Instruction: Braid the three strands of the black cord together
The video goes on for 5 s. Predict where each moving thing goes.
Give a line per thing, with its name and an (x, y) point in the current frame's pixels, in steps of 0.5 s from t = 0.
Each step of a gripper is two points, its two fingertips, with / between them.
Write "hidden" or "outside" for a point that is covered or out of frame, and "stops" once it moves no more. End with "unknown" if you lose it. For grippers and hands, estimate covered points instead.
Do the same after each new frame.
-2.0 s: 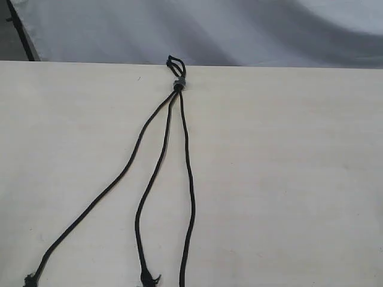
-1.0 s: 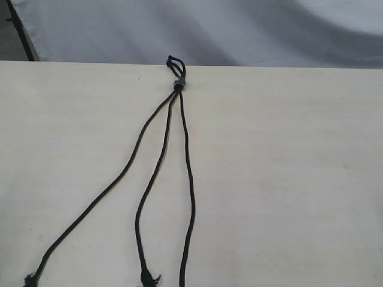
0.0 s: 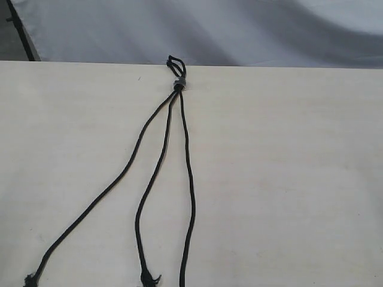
black three-strand cord: (142, 187) (142, 187) (142, 187) (142, 187) (143, 187) (144, 187) (149, 177) (163, 181) (167, 184) stops
robot's right gripper: outside (184, 114)/(184, 114) (117, 221)/(140, 196) (149, 199)/(173, 182) (122, 256)/(145, 230) (132, 268)/(148, 246) (176, 176)/(177, 174) (258, 211)/(260, 210) (262, 227)/(264, 226) (262, 227)/(264, 226) (258, 228)/(264, 224)

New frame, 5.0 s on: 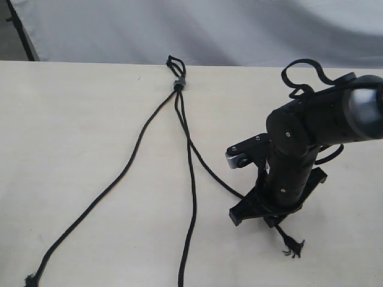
black three-strand cord: (167, 184) (167, 184) (167, 184) (167, 184) (167, 184) (167, 184) (167, 184) (166, 184) (163, 183) (154, 178) (144, 174)
robot's left gripper: outside outside outside outside (32, 33)/(32, 33) (205, 156)/(205, 156) (143, 167)/(143, 168) (189, 208)/(212, 226) (195, 218)/(196, 219) (112, 151)/(112, 152) (91, 186)/(92, 187)
robot's right gripper: (258, 228)/(264, 224) (238, 197)/(256, 186) (263, 138)/(285, 129) (348, 170)/(365, 157) (355, 180)/(372, 166) (355, 180)/(372, 166) (354, 181)/(371, 167) stops

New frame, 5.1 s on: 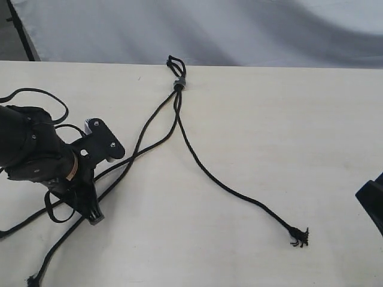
black three-strand cord: (142, 173) (150, 176) (158, 179) (156, 179) (154, 179) (154, 179) (154, 179) (154, 179) (155, 178) (160, 170) (162, 170)
robot's left gripper: (94, 188)/(95, 189) (155, 224)/(155, 225) (113, 191)/(114, 192) (95, 208)/(96, 209) (89, 198)/(105, 217) (73, 159)/(101, 181) (54, 176)/(83, 197) stops
robot's right gripper: (352, 183)/(369, 169) (352, 183)/(369, 169) (352, 183)/(369, 169) (352, 183)/(369, 169) (350, 185)/(368, 171) (306, 167)/(326, 158) outside/(179, 278) outside outside (206, 177)/(207, 176) (254, 188)/(255, 187)

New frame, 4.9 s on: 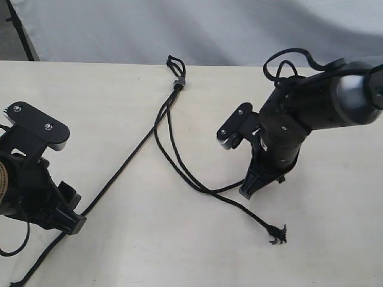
black three-strand cord: (165, 167) (150, 179) (144, 181) (153, 178) (159, 184) (154, 182) (148, 171) (165, 177) (169, 183) stops
robot's left gripper: (54, 176)/(83, 197) (54, 176)/(83, 197) (54, 176)/(83, 197) (54, 176)/(83, 197) (54, 176)/(83, 197) (54, 176)/(83, 197) (54, 176)/(83, 197) (54, 177)/(84, 197) (54, 177)/(84, 197) (87, 160)/(117, 177) (194, 194)/(222, 218)
robot's right gripper: (255, 177)/(256, 176) (215, 253)/(215, 252) (185, 237)/(185, 235) (251, 198)/(251, 197) (272, 244)/(273, 243) (174, 252)/(175, 251) (228, 132)/(228, 131) (297, 207)/(298, 206) (301, 233)/(303, 232) (274, 191)/(310, 171) (295, 160)/(334, 146)

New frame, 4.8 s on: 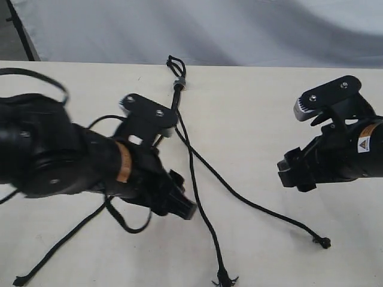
black three-strand cord: (171, 184) (172, 184) (174, 184) (168, 179) (157, 172) (141, 176) (157, 187) (173, 189) stops
robot's left gripper: (161, 173)/(190, 193) (204, 217)/(230, 242) (225, 204)/(255, 227) (216, 225)/(237, 244) (192, 197)/(193, 199) (80, 169)/(81, 171) (119, 247)/(120, 249) (129, 233)/(130, 234) (122, 219)/(123, 220) (110, 206)/(131, 228) (87, 141)/(123, 170)
robot's right gripper: (273, 169)/(310, 149) (297, 164)/(336, 150) (297, 164)/(336, 149) (297, 163)/(336, 148) (297, 162)/(336, 148) (296, 162)/(335, 148) (296, 162)/(335, 148) (296, 164)/(335, 151) (296, 163)/(335, 150) (296, 163)/(335, 150) (266, 171)/(304, 156)

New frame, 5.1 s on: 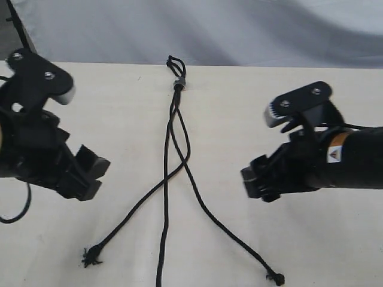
black three-strand cord: (175, 187) (175, 187) (176, 186) (175, 177) (181, 174) (186, 181) (190, 184) (195, 188) (194, 189) (191, 190) (190, 190)
robot's left gripper: (64, 134)/(103, 162) (8, 154)/(54, 167) (11, 151)/(56, 164) (11, 151)/(56, 164) (11, 151)/(56, 164) (11, 151)/(56, 164) (17, 150)/(62, 162) (25, 153)/(68, 167) (25, 153)/(68, 167) (39, 156)/(80, 171) (169, 201)/(202, 237)
robot's right gripper: (227, 181)/(263, 158) (136, 260)/(169, 218) (156, 271)/(166, 254) (176, 187)/(176, 185) (235, 177)/(236, 175) (226, 226)/(226, 224) (217, 263)/(217, 261) (215, 263)/(216, 261) (209, 280)/(215, 254) (236, 180)/(257, 154) (267, 168)/(296, 146)

